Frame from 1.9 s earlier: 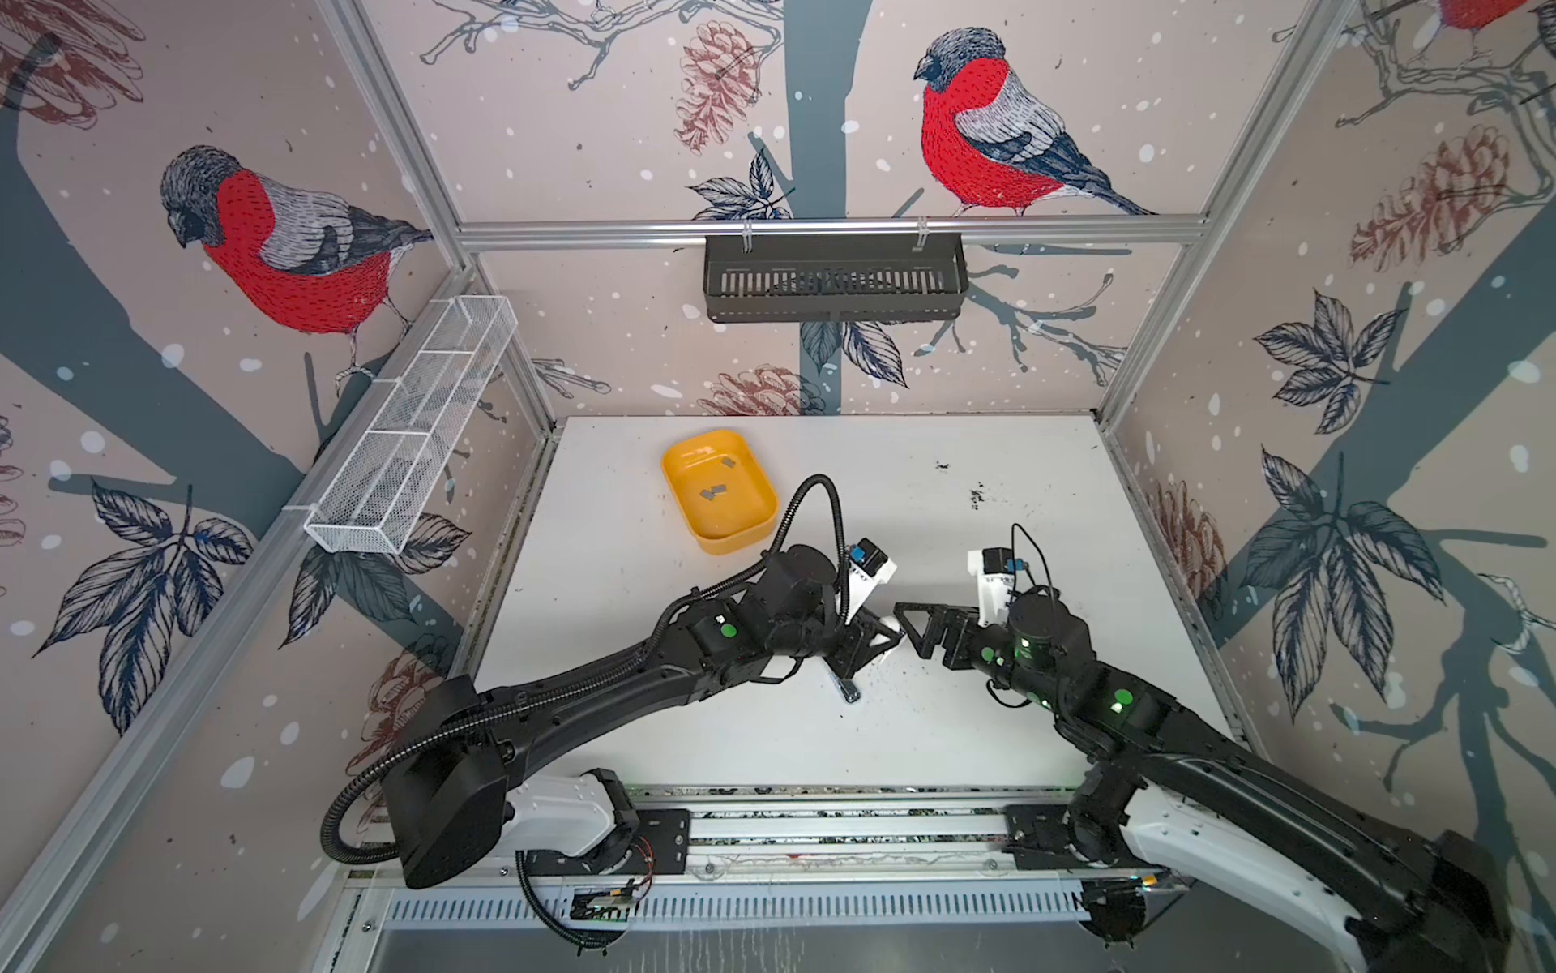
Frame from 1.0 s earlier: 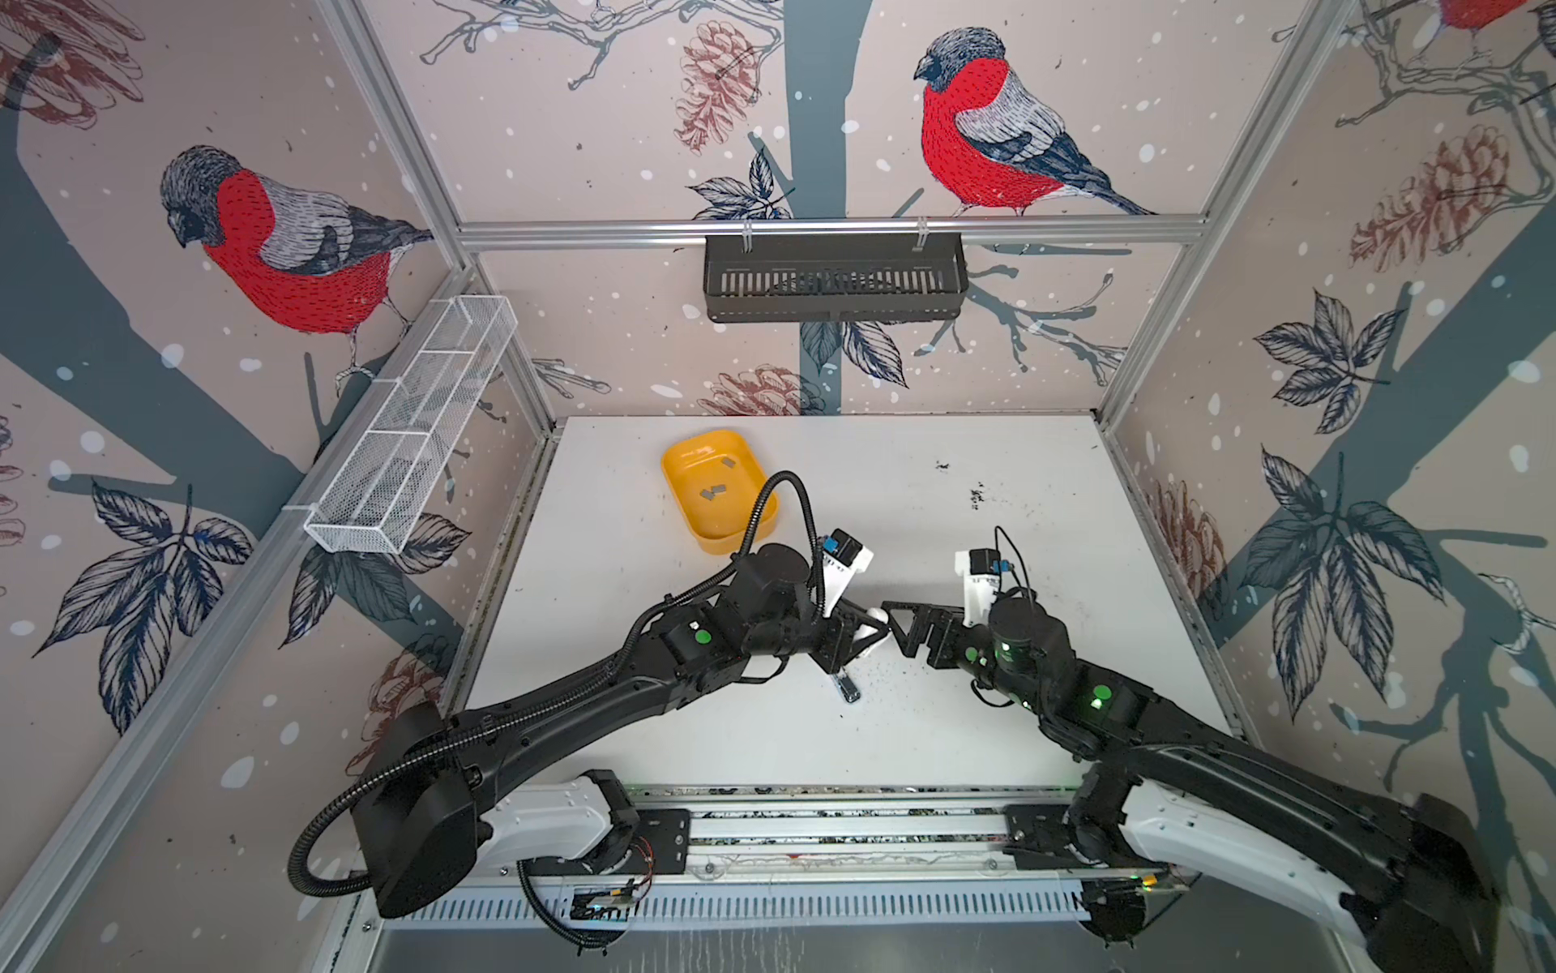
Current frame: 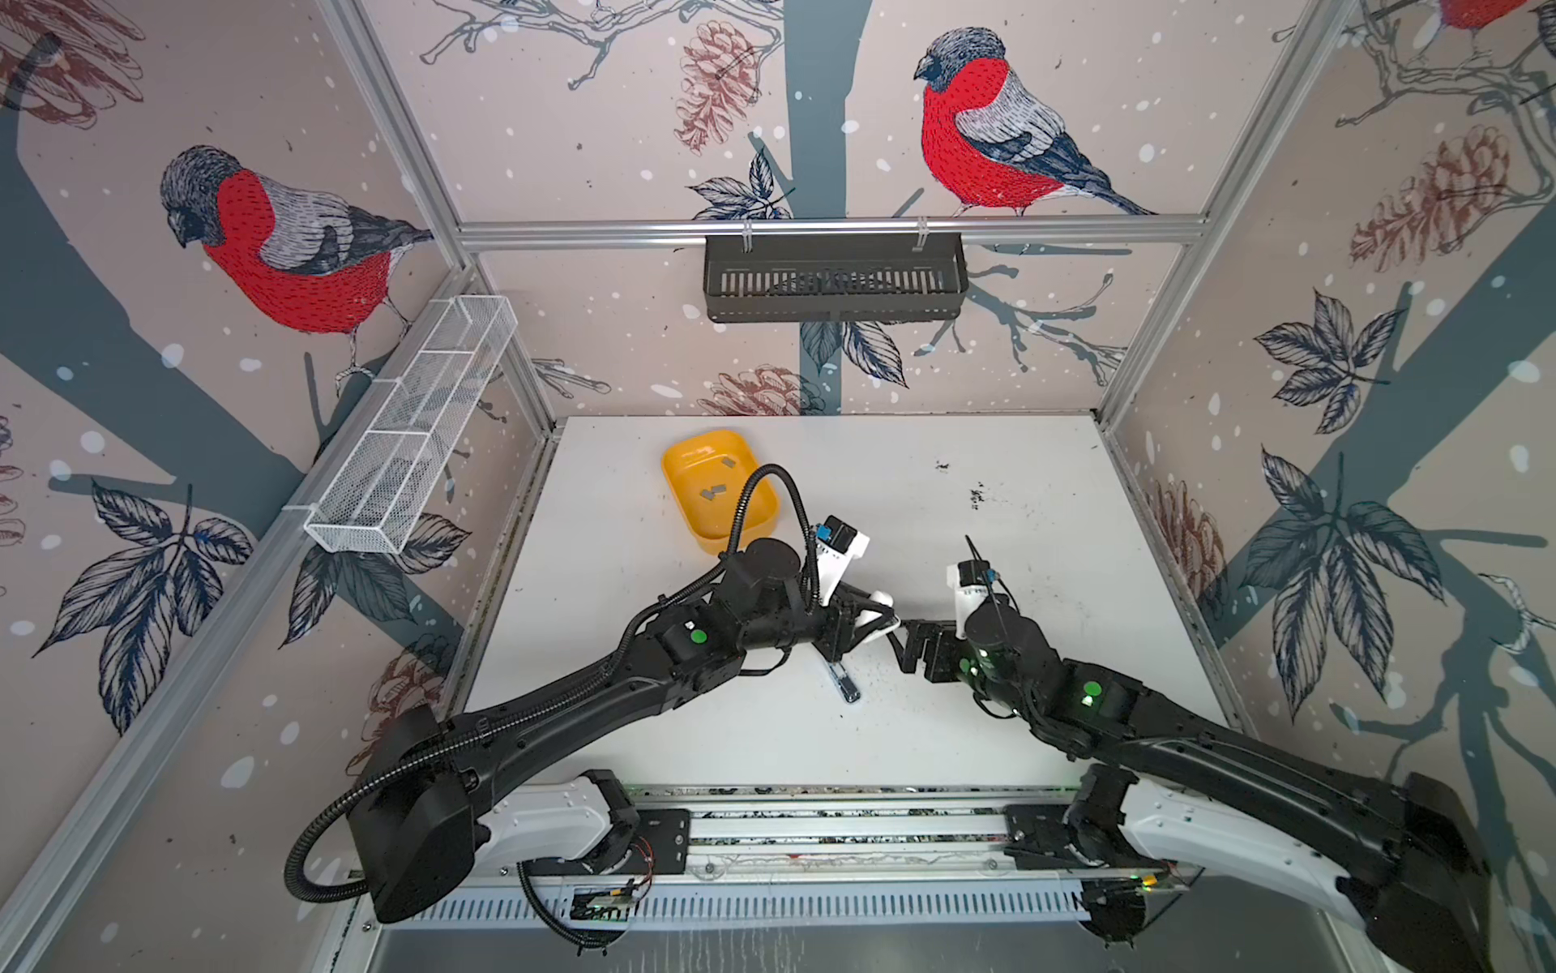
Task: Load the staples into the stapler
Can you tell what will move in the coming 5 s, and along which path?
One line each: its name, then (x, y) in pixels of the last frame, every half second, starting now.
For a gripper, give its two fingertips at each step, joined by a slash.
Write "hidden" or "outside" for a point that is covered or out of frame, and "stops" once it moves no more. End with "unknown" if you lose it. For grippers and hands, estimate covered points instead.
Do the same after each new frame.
white stapler: (868, 618) (848, 628) (841, 637) (843, 635) (843, 633) (841, 629) (838, 625) (829, 615) (834, 604) (847, 603) (853, 603)
robot's left gripper: (879, 602)/(891, 612) (854, 608)/(865, 619) (847, 620)/(857, 632) (852, 619)/(861, 631) (853, 616)/(862, 629) (852, 614)/(861, 626) (856, 604)/(865, 617) (843, 588)/(850, 599) (854, 566)/(857, 579) (869, 567)/(870, 582) (875, 566)/(876, 581)
robot's right gripper: (887, 625)/(938, 626) (905, 609)/(943, 607) (883, 608)/(912, 603) (869, 615)/(896, 610) (859, 621)/(884, 615) (858, 623)/(888, 619) (848, 633)/(881, 626) (872, 631)/(900, 613) (881, 651)/(877, 608) (856, 637)/(850, 597) (838, 623)/(835, 605)

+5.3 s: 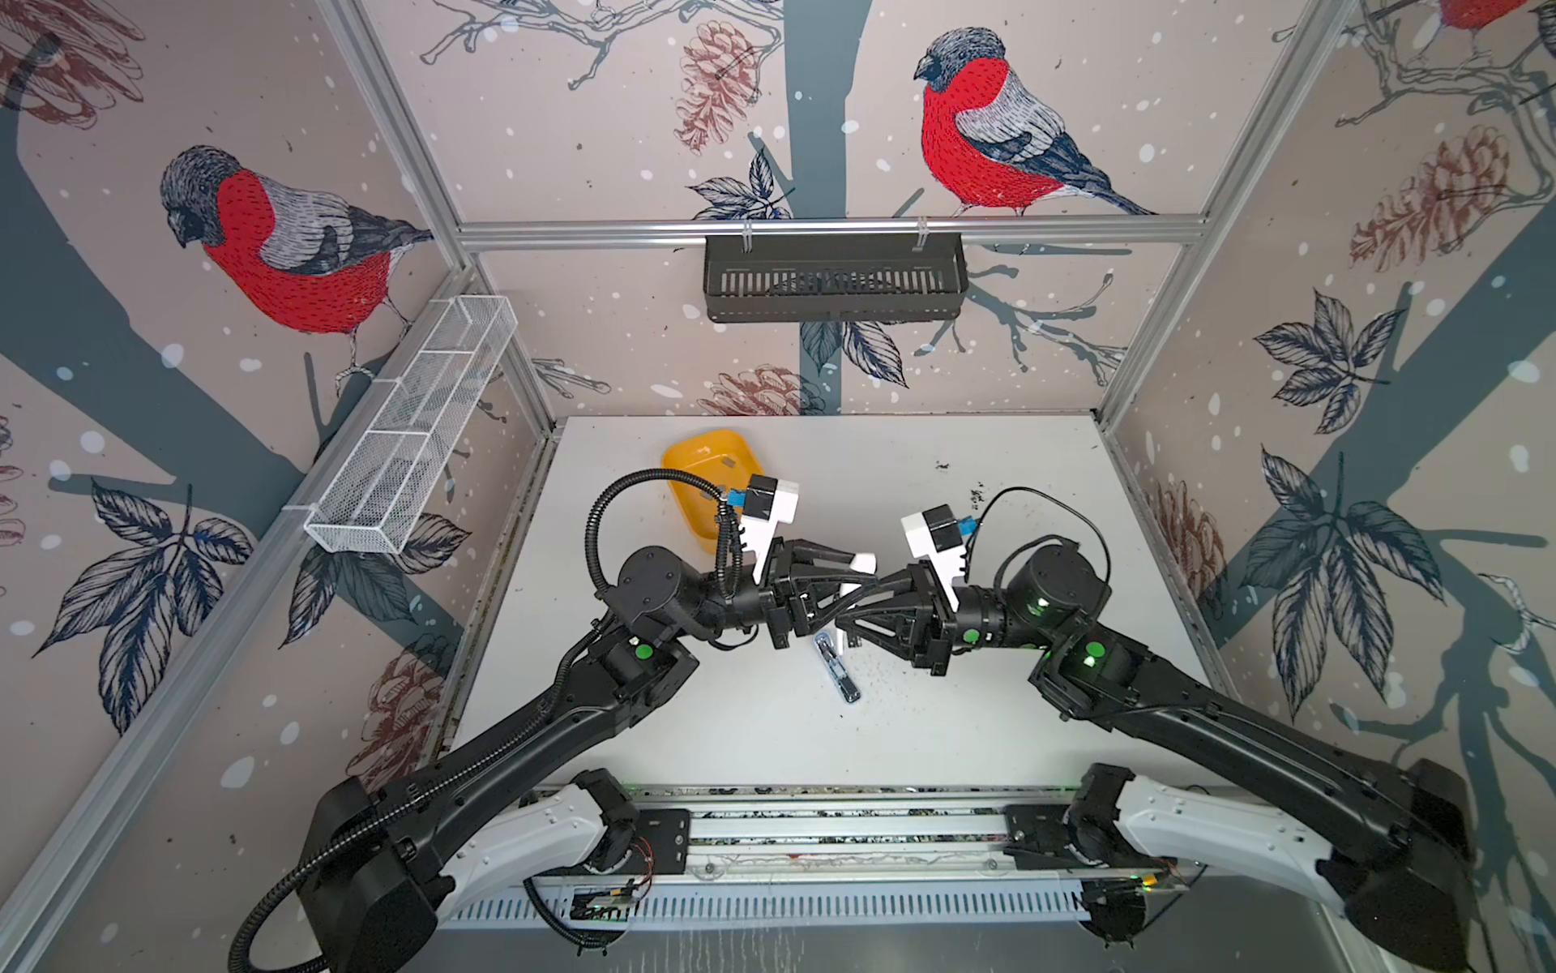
white stapler: (853, 603) (863, 586) (878, 606) (876, 640) hidden hidden hidden (878, 657) stops
robot's left gripper: (875, 566)/(876, 581) (840, 534)/(871, 574) (780, 573)/(824, 623) (768, 592)/(809, 650) (774, 598)/(813, 656) (774, 597)/(812, 654) (772, 594)/(810, 652) (761, 588)/(801, 644) (725, 570)/(777, 610) (690, 551)/(748, 552) (642, 530)/(688, 515)
robot's right gripper: (837, 617)/(835, 605) (847, 597)/(851, 587) (869, 618)/(881, 612) (874, 649)/(886, 643) (876, 668)/(887, 661) (873, 670)/(885, 664) (868, 672)/(888, 663) (871, 659)/(895, 649) (861, 609)/(887, 601) (877, 587)/(906, 580) (880, 599)/(922, 581)

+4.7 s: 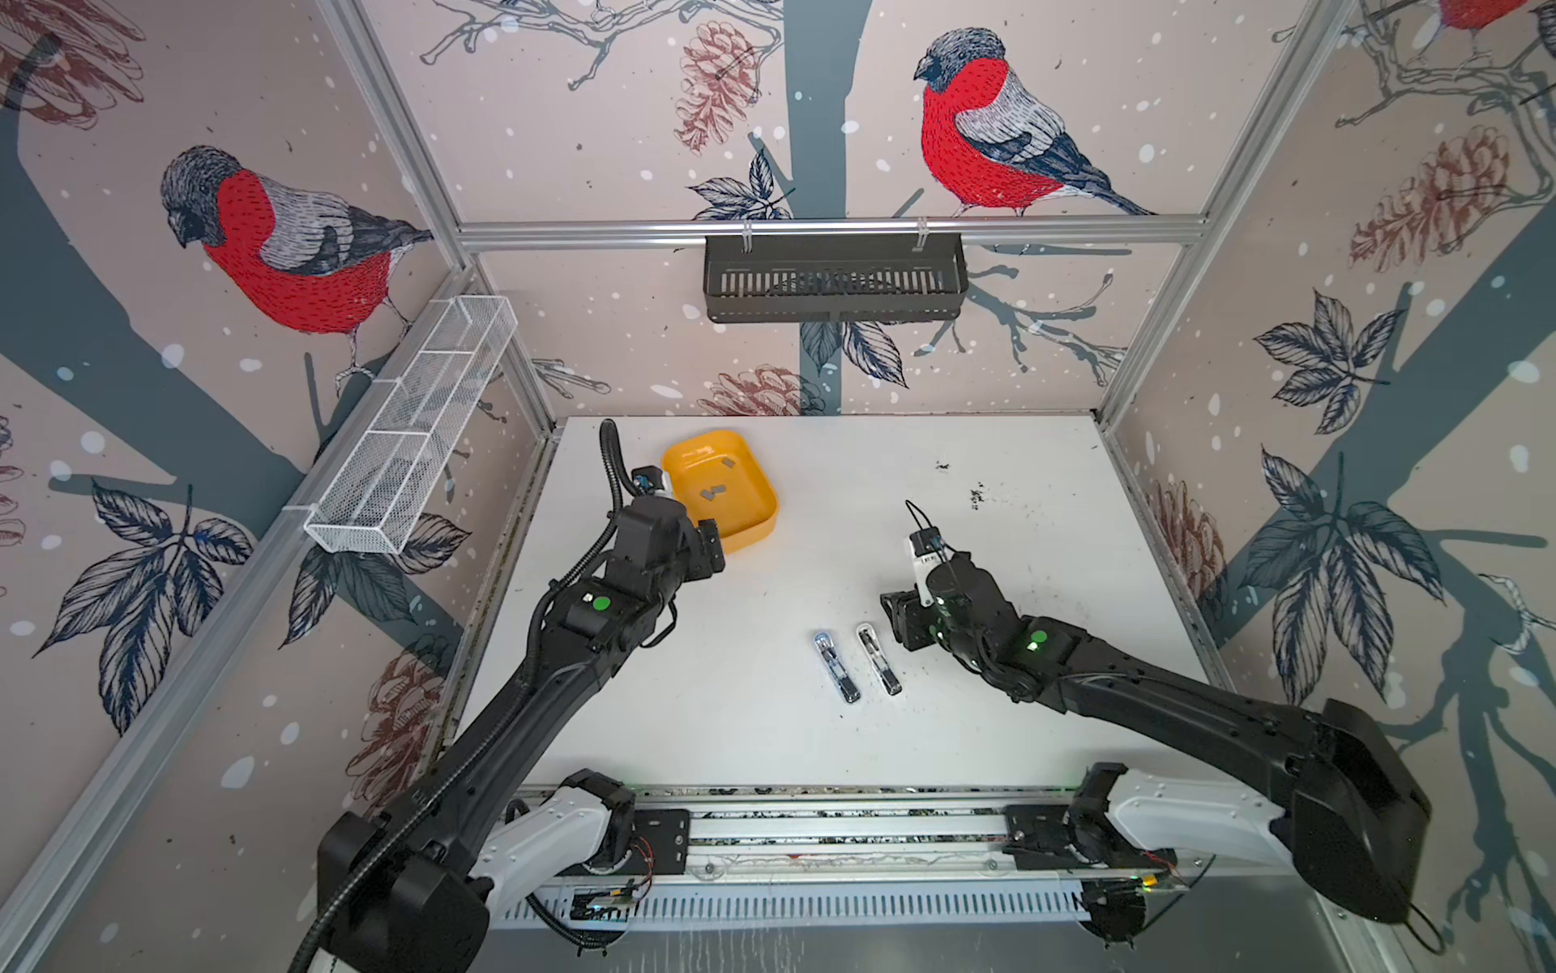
yellow tray: (720, 489) (720, 489) (720, 489) (720, 489) (720, 490) (721, 499) (725, 518) (729, 536) (724, 567) (732, 584) (742, 589)
staple strip: (717, 489) (717, 489) (717, 489) (717, 489) (718, 489) (721, 496) (725, 515) (729, 534) (722, 562) (729, 579) (739, 584)
robot's left gripper: (661, 536)/(714, 527) (655, 518)/(693, 504) (674, 512)/(697, 503) (675, 512)/(691, 506) (678, 513)/(688, 509) (681, 512)/(686, 511) (683, 522)/(688, 521) (683, 556)/(687, 555) (673, 592)/(679, 590) (679, 611)/(684, 609) (686, 624)/(699, 619)
robot's right gripper: (882, 598)/(914, 588) (883, 601)/(936, 576) (910, 598)/(964, 577) stops

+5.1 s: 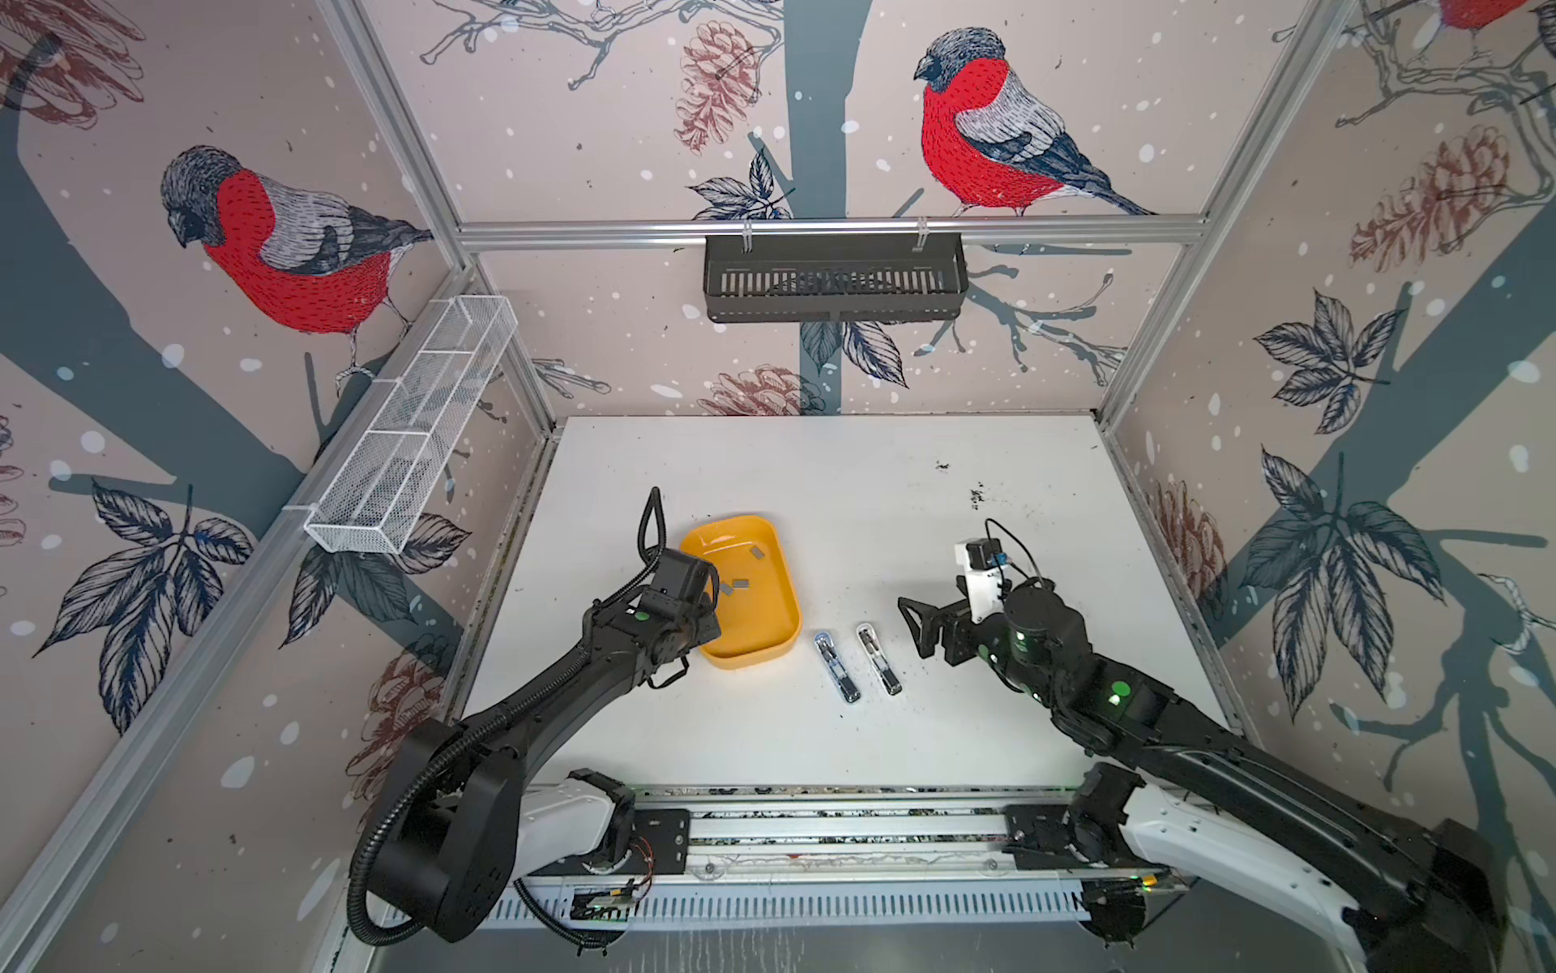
robot's left gripper: (685, 623)/(700, 618) (670, 597)/(729, 579) (677, 580)/(736, 588) (674, 600)/(728, 613) stops
robot's right gripper: (901, 601)/(956, 580) (892, 590)/(939, 571) (819, 582)/(850, 555) (772, 561)/(791, 542) (749, 564)/(757, 554) (732, 577)/(740, 567) (734, 586)/(742, 574) stops

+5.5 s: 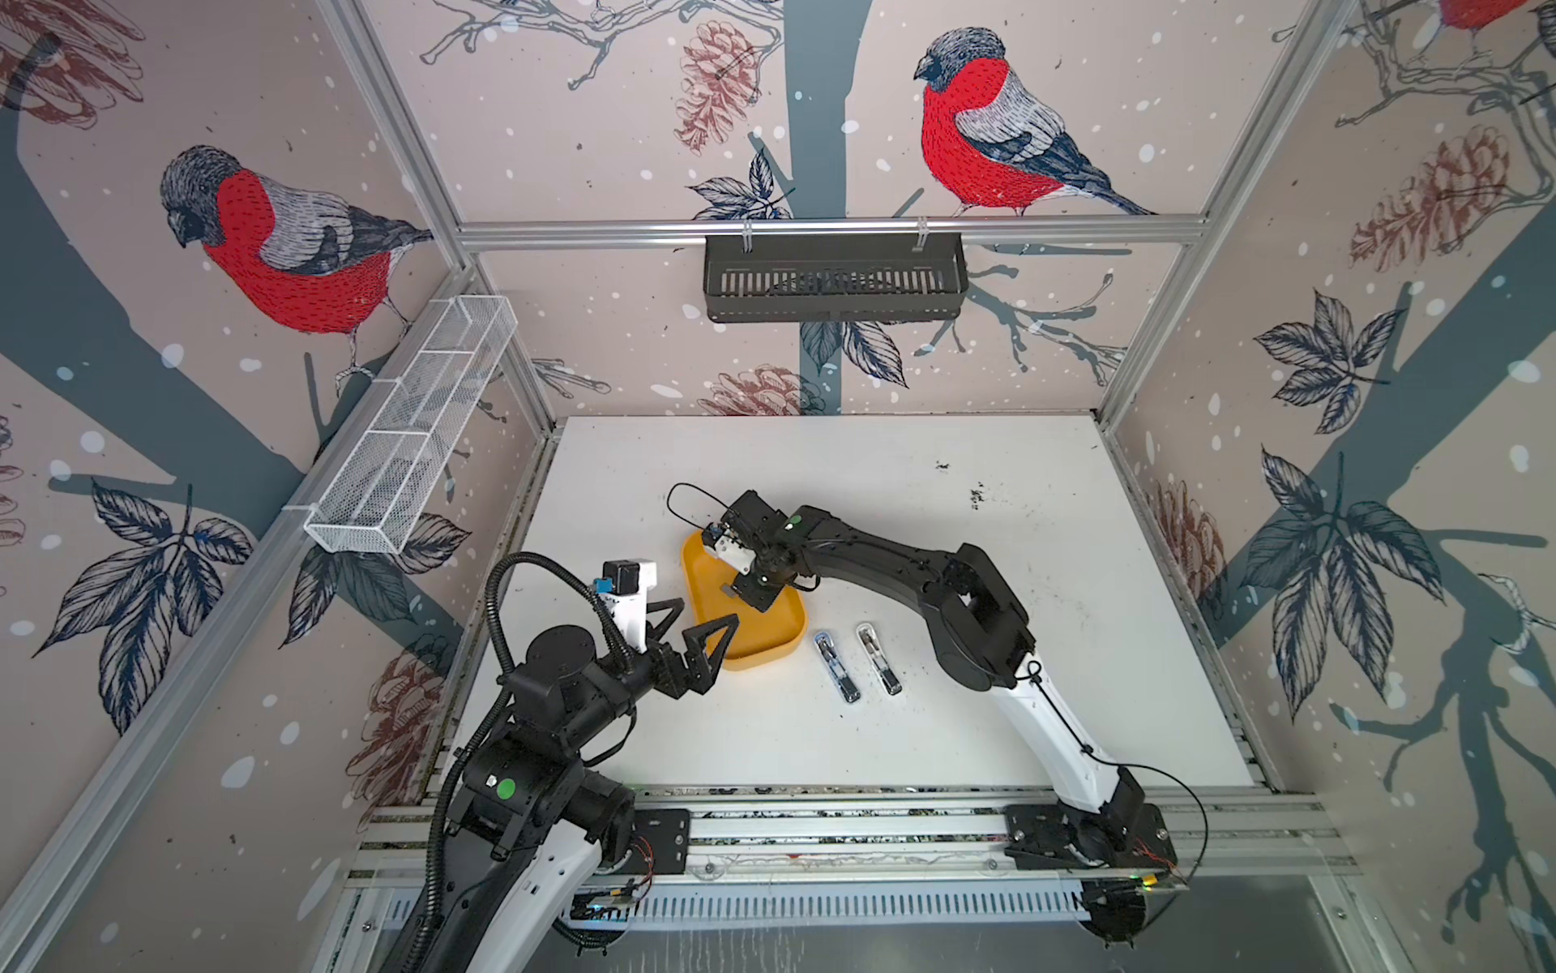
robot's left gripper: (684, 602)/(736, 618) (684, 602)/(736, 618) (683, 602)/(736, 618) (683, 602)/(735, 618) (685, 602)/(736, 620) (706, 600)/(751, 626) (757, 619)/(794, 656) (779, 635)/(818, 683) stops
robot's right gripper: (743, 598)/(751, 587) (741, 595)/(750, 583) (740, 593)/(747, 584) (741, 591)/(745, 586) (732, 570)/(737, 565) (768, 564)/(773, 559) (841, 594)/(847, 590) (869, 633)/(876, 629) (879, 642)/(886, 638) (880, 649)/(886, 646) (878, 654)/(885, 651)

